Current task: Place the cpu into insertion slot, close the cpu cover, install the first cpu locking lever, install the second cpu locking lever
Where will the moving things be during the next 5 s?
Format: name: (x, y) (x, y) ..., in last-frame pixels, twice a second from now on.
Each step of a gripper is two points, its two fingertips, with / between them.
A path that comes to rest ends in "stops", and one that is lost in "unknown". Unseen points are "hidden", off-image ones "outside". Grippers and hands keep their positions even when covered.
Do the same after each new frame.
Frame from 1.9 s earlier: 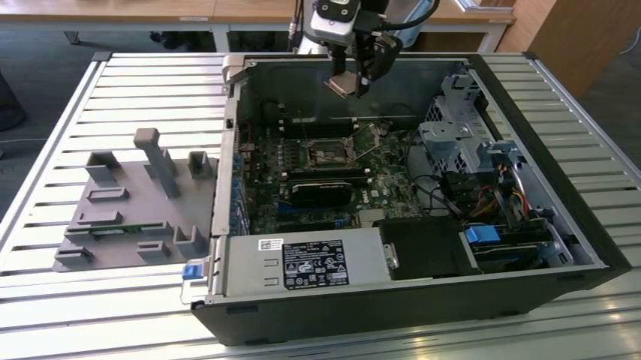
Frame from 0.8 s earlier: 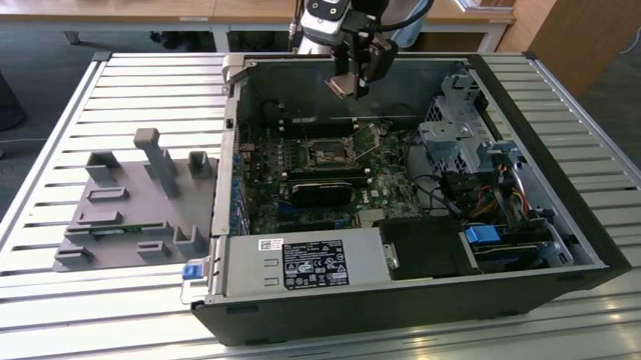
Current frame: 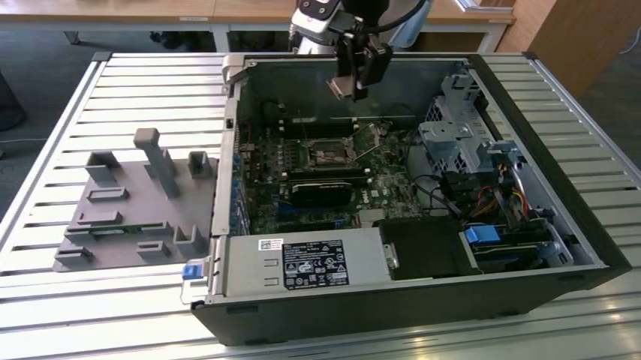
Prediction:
silver cpu chip: (345, 87) (345, 90) (345, 92) (345, 95) (345, 96) stops
gripper: (357, 105)/(343, 87) (356, 108)/(345, 89) (355, 111)/(345, 92) (354, 114)/(345, 95) (354, 115)/(345, 96) (353, 116)/(345, 97) stops

